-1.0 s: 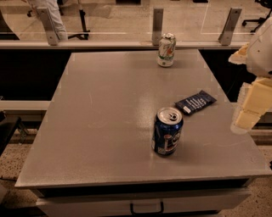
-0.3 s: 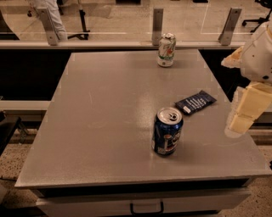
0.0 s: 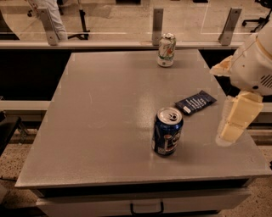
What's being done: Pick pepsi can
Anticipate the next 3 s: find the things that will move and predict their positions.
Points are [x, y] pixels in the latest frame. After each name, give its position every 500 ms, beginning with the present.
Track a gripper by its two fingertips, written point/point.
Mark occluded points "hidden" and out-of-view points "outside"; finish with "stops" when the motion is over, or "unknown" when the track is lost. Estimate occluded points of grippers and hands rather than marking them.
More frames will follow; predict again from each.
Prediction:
blue Pepsi can: [167, 131] [167, 131] [167, 131] [167, 131] [167, 131] [167, 130] [165, 126]
robot gripper: [221, 142]/[212, 71] [207, 150]/[196, 80] [194, 154]/[184, 85] [186, 154]/[175, 87] [179, 155]/[169, 89] [168, 144]/[163, 103] [163, 134]/[159, 106]

